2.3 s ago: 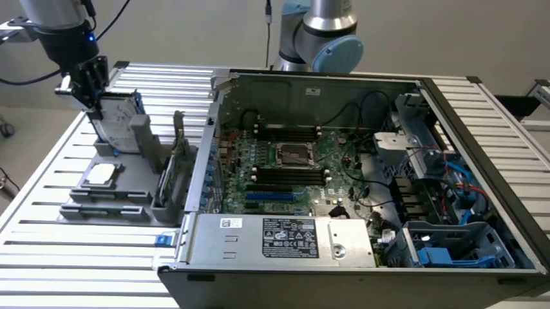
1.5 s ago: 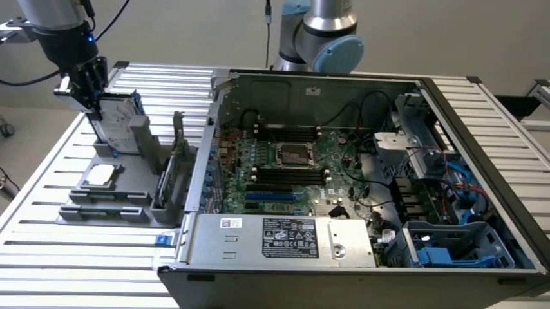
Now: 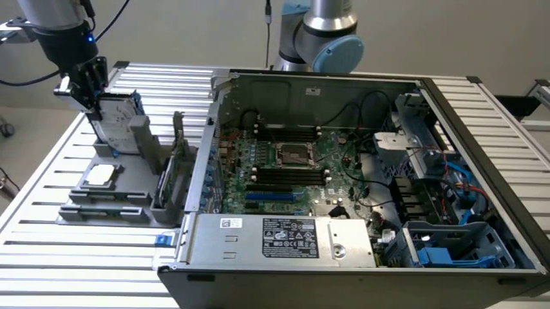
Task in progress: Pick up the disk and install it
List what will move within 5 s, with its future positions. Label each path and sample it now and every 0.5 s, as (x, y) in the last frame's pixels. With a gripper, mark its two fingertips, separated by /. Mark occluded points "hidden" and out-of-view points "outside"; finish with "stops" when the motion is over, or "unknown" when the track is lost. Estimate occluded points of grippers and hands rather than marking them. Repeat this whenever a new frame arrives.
hard disk in blue caddy: (122, 125) (121, 123) (120, 120) (117, 114) (112, 105) (108, 96) (103, 87) (103, 77) (105, 65) (110, 58) (117, 54)
gripper: (103, 113)/(98, 120) (102, 112)/(97, 119) (100, 108)/(95, 115) (97, 102)/(92, 109) (93, 93)/(87, 100) (88, 84)/(83, 91) (84, 74)/(77, 80) (82, 62)/(75, 68) (83, 50)/(76, 56) (84, 38)/(77, 44) (87, 29)/(80, 35)

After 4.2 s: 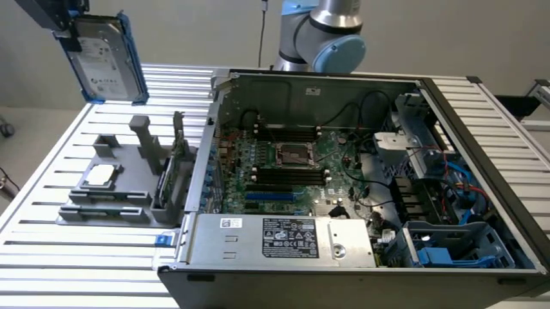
hard disk in blue caddy: (106, 61) (113, 56) (120, 52) (126, 47) (136, 45) (148, 45) (159, 45) (172, 46) (185, 48) (197, 50) (208, 52)
gripper: (83, 45)/(77, 51) (84, 33)/(77, 39) (91, 28)/(84, 34) (102, 27)/(95, 33) (113, 26)/(107, 32) (125, 25)/(120, 31) (138, 25)/(133, 31) (152, 26)/(147, 32) (165, 27)/(160, 33) (176, 29)/(172, 35) (188, 31)/(184, 38)

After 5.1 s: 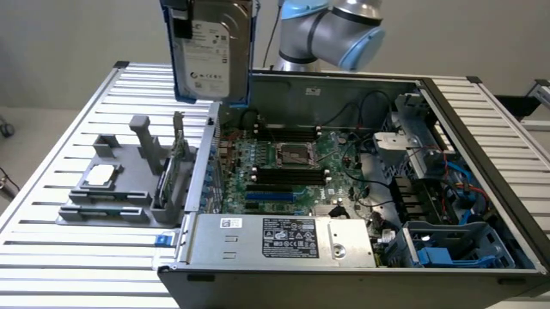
hard disk in blue caddy: (211, 52) (221, 56) (231, 59) (241, 62) (248, 67) (258, 72) (272, 75) (290, 77) (308, 79) (320, 82) (333, 84)
gripper: (190, 32)/(187, 39) (202, 33)/(198, 40) (213, 35)/(210, 42) (219, 39)/(217, 47) (224, 45)/(222, 53) (234, 50)/(233, 59) (248, 51)/(246, 60) (264, 54)/(263, 63) (282, 56)/(282, 65) (292, 58)/(293, 68) (302, 62)/(304, 73)

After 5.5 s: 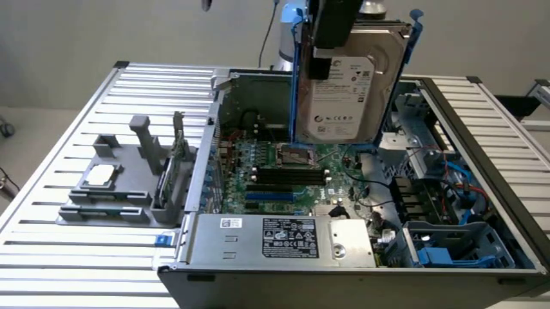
hard disk in blue caddy: (346, 88) (362, 95) (377, 102) (394, 111) (411, 120) (429, 129) (449, 137) (471, 148) (490, 157) (504, 165) (504, 171)
gripper: (316, 68)/(319, 79) (331, 74)/(334, 85) (346, 81)/(351, 93) (363, 88)/(368, 101) (380, 96)/(387, 109) (398, 104)/(407, 119) (417, 113)/(427, 129) (439, 122)/(451, 138) (463, 130)/(476, 147) (483, 139)/(497, 156) (491, 149)/(505, 167)

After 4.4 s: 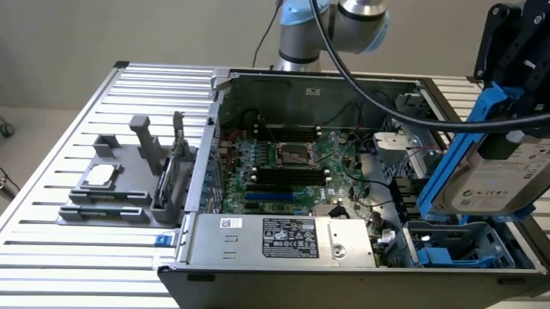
hard disk in blue caddy: (504, 164) (504, 170) (504, 176) (504, 182) (504, 187) (500, 192) (495, 195) (490, 199) stops
gripper: (479, 137)/(493, 154) (491, 147)/(506, 165) (488, 156)/(502, 173) (486, 157)/(500, 175) (481, 162)/(494, 180) (477, 167)/(489, 185) (472, 171)/(484, 189) (469, 174)/(480, 191) (469, 174)/(480, 192) (468, 176)/(480, 194) (464, 177)/(475, 195)

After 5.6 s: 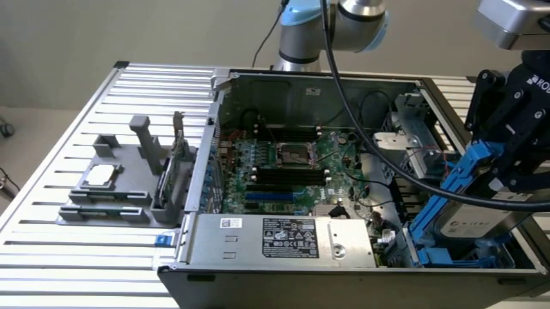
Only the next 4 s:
hard disk in blue caddy: (486, 202) (485, 203) (483, 205) (482, 206) (481, 206) (479, 208) (476, 210) (473, 212) (468, 216)
gripper: (466, 177)/(477, 194) (465, 178)/(476, 195) (464, 179)/(474, 196) (462, 181)/(472, 198) (461, 182)/(471, 199) (459, 183)/(469, 200) (457, 185)/(466, 202) (453, 189)/(463, 206) (450, 193)/(459, 210)

